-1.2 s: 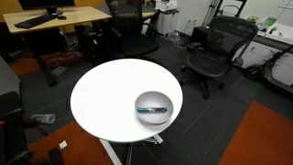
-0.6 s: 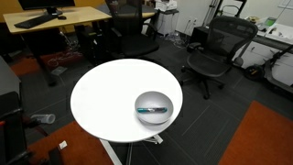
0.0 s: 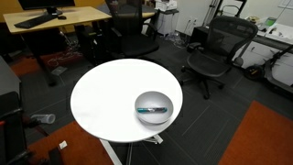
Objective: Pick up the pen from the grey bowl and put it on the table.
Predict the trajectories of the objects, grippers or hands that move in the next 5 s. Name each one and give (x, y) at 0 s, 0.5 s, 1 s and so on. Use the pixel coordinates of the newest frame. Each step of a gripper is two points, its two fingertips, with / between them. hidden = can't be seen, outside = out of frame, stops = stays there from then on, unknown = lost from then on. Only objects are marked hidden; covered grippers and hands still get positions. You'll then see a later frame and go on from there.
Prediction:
gripper: outside outside outside (114, 19)/(117, 4) (130, 47)/(134, 31) (135, 68)/(139, 51) (140, 79)/(143, 62) (147, 91)/(149, 73) (152, 102)/(153, 85) (156, 110)/(156, 94) (159, 115)/(159, 99)

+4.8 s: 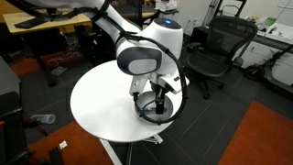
teal marker pen: (152, 110) (152, 110) (152, 110) (153, 110) (157, 99) (151, 78) (128, 64) (112, 65) (110, 77) (107, 88) (107, 93)
gripper: (159, 113)/(159, 97) (159, 119)/(158, 103) (160, 119)/(159, 110) (161, 115)/(161, 112) (165, 105)/(165, 102) (164, 81)/(163, 78) (135, 61)/(135, 59) (121, 67)/(121, 64) (118, 81)/(118, 78) (113, 93)/(113, 90) (115, 92)/(115, 84)

